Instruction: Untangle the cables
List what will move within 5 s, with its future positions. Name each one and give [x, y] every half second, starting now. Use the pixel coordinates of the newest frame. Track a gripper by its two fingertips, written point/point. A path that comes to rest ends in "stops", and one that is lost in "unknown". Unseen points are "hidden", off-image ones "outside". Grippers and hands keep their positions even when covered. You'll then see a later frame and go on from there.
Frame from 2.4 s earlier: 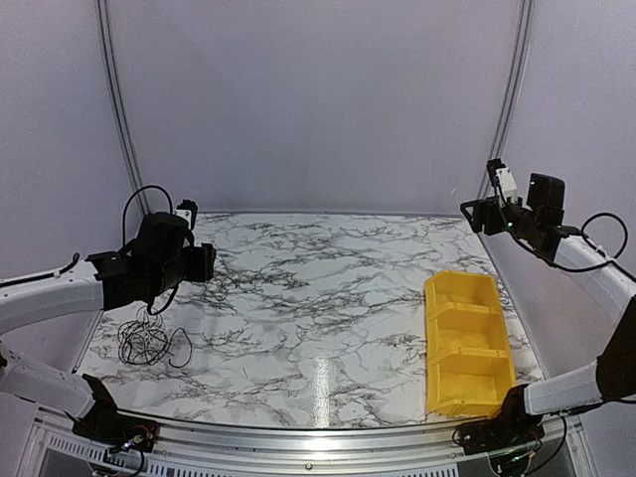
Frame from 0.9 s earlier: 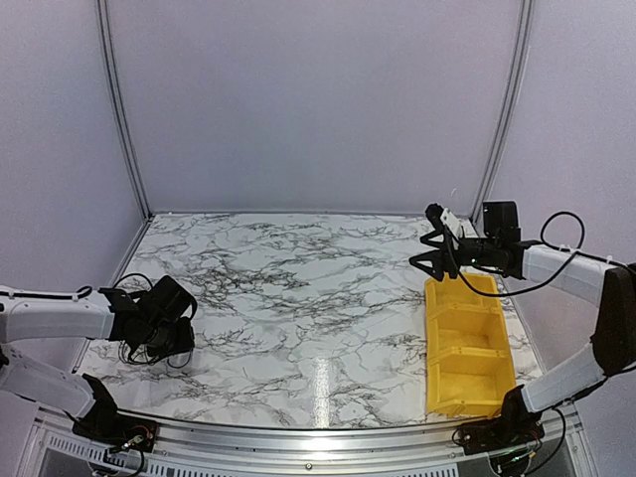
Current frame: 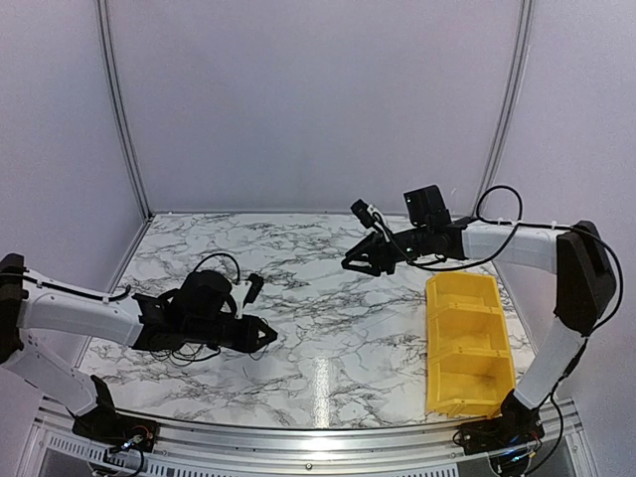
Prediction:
thin black cable: [200, 344] [196, 339] [196, 338] [196, 338] [197, 336] [196, 334] [200, 331] [203, 330] [204, 330] [206, 329] [252, 306]
thin black cable: [182, 344] [182, 343] [182, 343] [182, 343] [182, 343] [182, 341] [187, 338] [188, 338] [188, 338] [188, 338] [224, 340]
thin white cable: [183, 341] [183, 340] [183, 340] [183, 340] [183, 340] [184, 338] [189, 335] [190, 335] [190, 335] [190, 335] [227, 337]
dark coiled cable: [171, 346] [168, 345] [167, 345] [167, 345] [167, 345] [167, 345] [171, 343] [172, 343] [172, 343] [172, 343] [202, 343]
robot's left gripper: [271, 335]/[275, 336] [225, 311]/[250, 314] [202, 318]/[229, 317] [222, 318]/[242, 320] [244, 311]/[255, 313] [252, 305]/[252, 305] [268, 294]/[268, 294] [272, 297]/[272, 297] [275, 298]/[275, 298] [271, 301]/[281, 296] [272, 309]/[275, 308]
robot's right gripper: [343, 265]/[347, 258] [310, 315]/[314, 308] [278, 345]/[284, 335] [287, 299]/[292, 281] [289, 298]/[296, 282] [293, 296]/[303, 282] [269, 307]/[279, 292] [265, 319]/[276, 302] [267, 317]/[272, 309] [280, 300]/[280, 300] [313, 204]/[313, 203]

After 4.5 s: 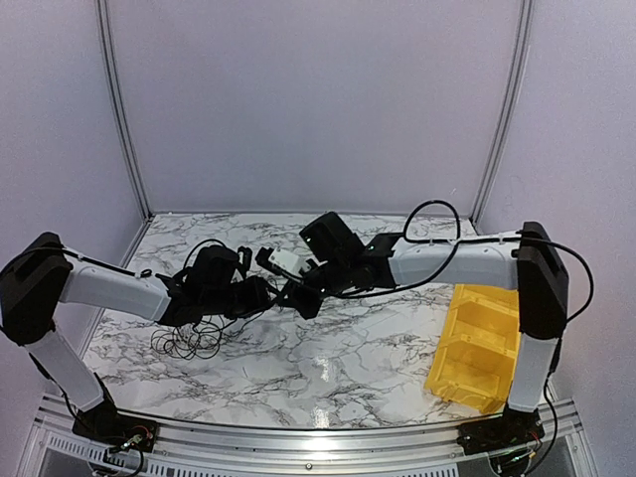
thin black cable: [206, 329] [252, 306] [303, 253] [351, 206] [418, 189] [461, 178] [465, 175] [483, 171] [501, 166] [541, 154] [524, 202]
thin black cable: [188, 338] [224, 340] [238, 339] [246, 340] [247, 346] stops
thin white cable: [190, 335] [227, 337] [241, 337] [248, 338] [241, 343] [236, 346] stops
dark coiled cable: [172, 343] [202, 343] [210, 347] [212, 351] [210, 354] [206, 356] stops
robot's left gripper: [271, 301]/[281, 296] [272, 309]/[275, 308] [271, 313]/[274, 311] [271, 316]/[276, 314] [267, 321]/[274, 318] [257, 326]/[264, 324] [253, 324]/[264, 321] stops
robot's right gripper: [280, 300]/[280, 300] [313, 204]/[313, 203] [391, 109]/[391, 108] [449, 62]/[450, 62] [482, 39]/[482, 39] [478, 84]/[479, 84] [493, 81]/[493, 81] [523, 48]/[524, 48] [559, 40]/[560, 40] [587, 12]/[588, 12] [567, 88]/[568, 88]

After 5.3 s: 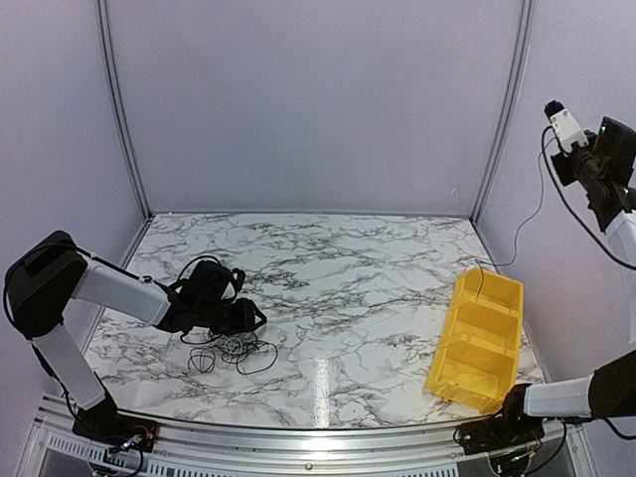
thin black cable: [515, 229] [503, 260] [488, 276] [483, 287] [483, 289] [483, 286] [483, 283] [484, 281] [490, 276] [483, 287] [483, 288]
robot's left gripper: [253, 323]/[265, 320] [256, 323]/[268, 321] [256, 323]/[269, 320] [261, 322]/[274, 319] [272, 317]/[285, 314] [273, 317]/[286, 314] [273, 317]/[286, 314] [273, 317]/[287, 314] [274, 317]/[287, 314] [274, 317]/[287, 314] [261, 313]/[275, 311]
robot's right gripper: [560, 142]/[560, 142] [541, 195]/[541, 195] [518, 234]/[519, 234] [499, 277]/[499, 277] [485, 295]/[486, 295] [499, 259]/[510, 253] [504, 274]/[515, 270] [510, 275]/[514, 274] [519, 257]/[519, 257] [505, 291]/[506, 290] [511, 258]/[524, 253]

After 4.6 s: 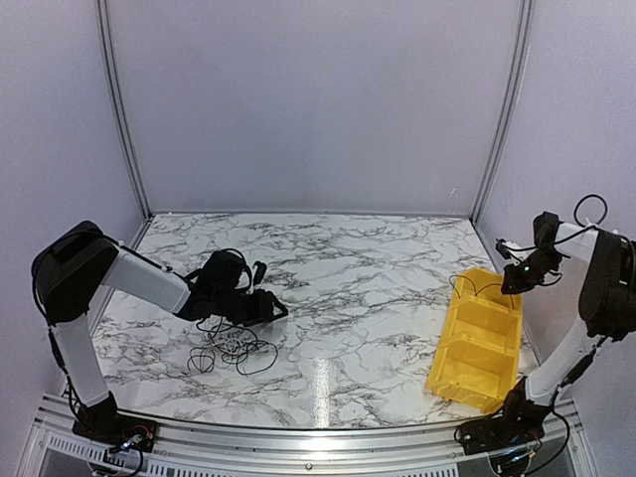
robot's left gripper: [273, 317]/[286, 313] [261, 311]/[275, 309] [260, 309]/[274, 307] [259, 311]/[274, 308] [259, 313]/[274, 310] [258, 315]/[273, 312] [258, 318]/[273, 315] [258, 319]/[273, 316] [259, 319]/[274, 317] [259, 321]/[275, 319] [251, 296]/[280, 294]
robot's right gripper: [502, 291]/[506, 290] [495, 258]/[506, 253] [452, 285]/[462, 280] [449, 284]/[456, 280] [452, 276]/[460, 272] [450, 284]/[457, 281] [450, 279]/[457, 276] [450, 285]/[453, 284] [467, 281]/[467, 281] [481, 297]/[482, 297] [477, 263]/[486, 257]

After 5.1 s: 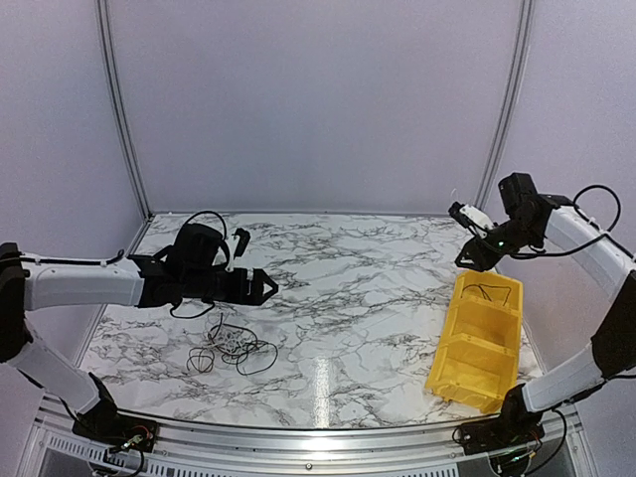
thin black cable: [244, 351] [244, 351] [244, 351] [244, 351] [244, 351] [243, 345] [252, 325] [256, 299] [260, 259] [297, 207] [317, 201]
thin white cable: [233, 346] [233, 346] [233, 346] [233, 346] [233, 346] [232, 341] [240, 329] [248, 312] [257, 310] [262, 300] [274, 303]
dark coiled cable: [204, 358] [204, 358] [204, 358] [204, 358] [204, 358] [204, 358] [216, 355] [231, 341] [241, 336] [245, 334] [248, 332]
robot's left gripper: [245, 287]/[276, 289] [182, 268]/[220, 274] [171, 285]/[204, 285] [176, 288]/[208, 288] [177, 289]/[208, 288] [193, 303]/[218, 303] [222, 311]/[244, 315] [242, 291]/[264, 293] [255, 293]/[269, 293] [242, 294]/[259, 293] [225, 293]/[240, 293]
robot's right gripper: [456, 263]/[464, 256] [342, 274]/[346, 265] [269, 329]/[268, 319] [259, 342]/[256, 329] [261, 350]/[259, 344] [252, 328]/[252, 328] [256, 289]/[256, 288] [251, 269]/[251, 269] [258, 183]/[258, 183] [347, 73]/[347, 72] [365, 83]/[365, 83]

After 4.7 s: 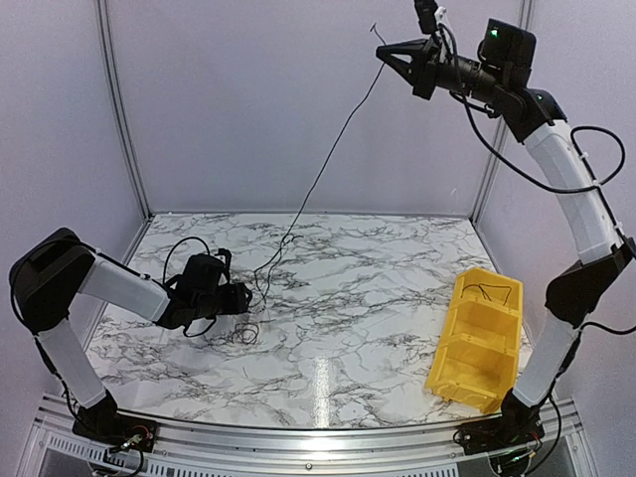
thin black cable: [312, 189] [320, 207] [327, 226] [334, 221] [342, 209] [336, 231] [308, 297] [295, 316] stops
thin white cable: [263, 296] [280, 306] [297, 316] [302, 315] [297, 308] [277, 305] [247, 314] stops
dark coiled cable: [245, 333] [249, 331] [254, 329] [254, 329] [254, 329] [243, 330] [220, 331] stops
robot's left gripper: [233, 296]/[251, 295] [226, 296]/[244, 299] [286, 277]/[306, 288] [310, 298]/[322, 305] [312, 294]/[313, 295] [278, 310]/[278, 310] [250, 317]/[250, 318] [252, 311]/[252, 311] [252, 310]/[252, 310] [253, 312]/[253, 312] [245, 301]/[262, 312]
robot's right gripper: [376, 53]/[377, 53] [354, 120]/[354, 120] [356, 135]/[356, 135] [359, 123]/[360, 122] [424, 63]/[424, 63] [427, 87]/[428, 87] [375, 250]/[380, 238] [315, 274]/[317, 260] [276, 273]/[277, 265] [268, 281]/[268, 278] [269, 281]/[270, 281]

